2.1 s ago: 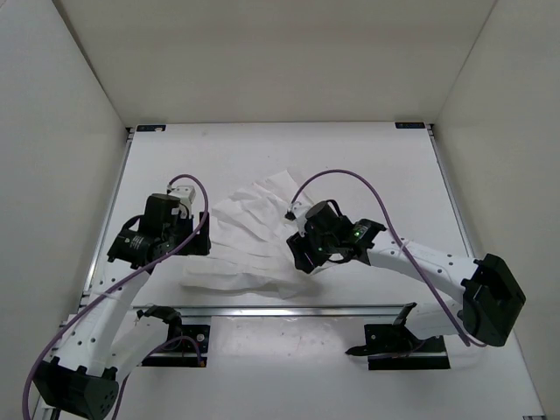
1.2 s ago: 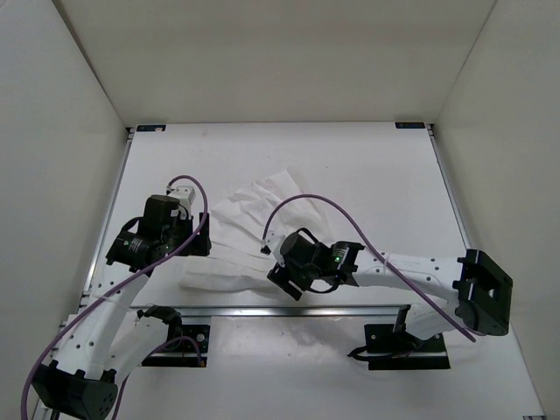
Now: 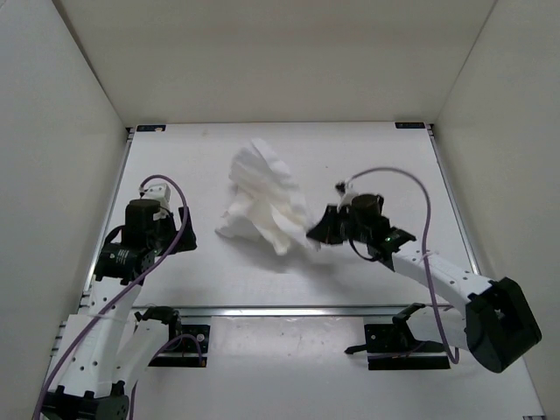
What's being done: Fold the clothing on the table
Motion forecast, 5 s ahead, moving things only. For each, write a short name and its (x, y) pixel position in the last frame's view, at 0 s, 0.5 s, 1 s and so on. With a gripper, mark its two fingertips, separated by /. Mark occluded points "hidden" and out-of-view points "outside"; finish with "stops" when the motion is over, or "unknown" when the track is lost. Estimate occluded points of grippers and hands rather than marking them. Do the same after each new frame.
white pleated skirt: (265, 201) (281, 231) (283, 233) (284, 232) (268, 189) (269, 191) (272, 194) (275, 196) (276, 196) (276, 196) (276, 218)
robot's left gripper: (162, 241)/(194, 236) (227, 256)/(241, 254) (226, 281)/(241, 273) (238, 278)/(238, 278) (229, 144)/(229, 144) (226, 139)/(226, 139) (223, 151)/(223, 151) (216, 250)/(236, 245) (220, 258)/(239, 252) (238, 249)/(238, 249) (233, 233)/(233, 233)
robot's right gripper: (307, 234)/(307, 234) (321, 272)/(321, 272) (318, 268)/(318, 268) (320, 267)/(321, 267) (328, 177)/(328, 177) (306, 150)/(306, 150) (315, 150)/(315, 150) (323, 227)/(335, 229) (327, 237)/(338, 238) (331, 242)/(332, 242) (334, 233)/(334, 233)

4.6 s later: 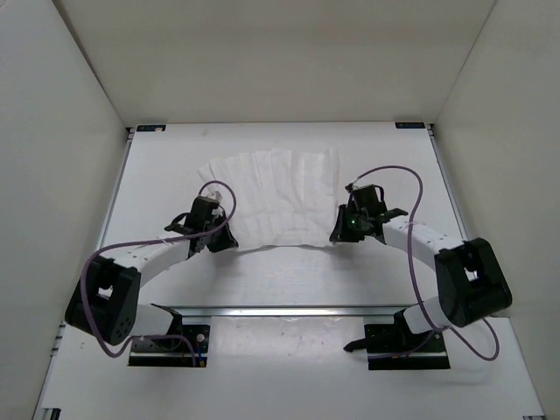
white pleated skirt: (276, 196) (276, 225) (279, 227) (284, 209) (290, 190) (290, 190) (290, 190) (285, 190) (275, 191) (268, 192) (265, 193)
robot's left gripper: (236, 243)/(236, 243) (231, 256)/(231, 256) (227, 271)/(227, 271) (225, 209)/(225, 209) (216, 168)/(226, 153) (227, 217)/(242, 204) (227, 228)/(243, 215) (251, 217)/(251, 217) (254, 217)/(254, 217) (256, 217)/(256, 217) (246, 223)/(256, 214)
robot's right gripper: (331, 238)/(332, 238) (332, 254)/(333, 254) (346, 276)/(346, 276) (336, 210)/(336, 210) (338, 158)/(348, 166) (348, 192)/(361, 203) (346, 192)/(347, 194) (348, 196)/(348, 196) (299, 170)/(299, 170) (260, 203)/(260, 203) (250, 206)/(255, 205)

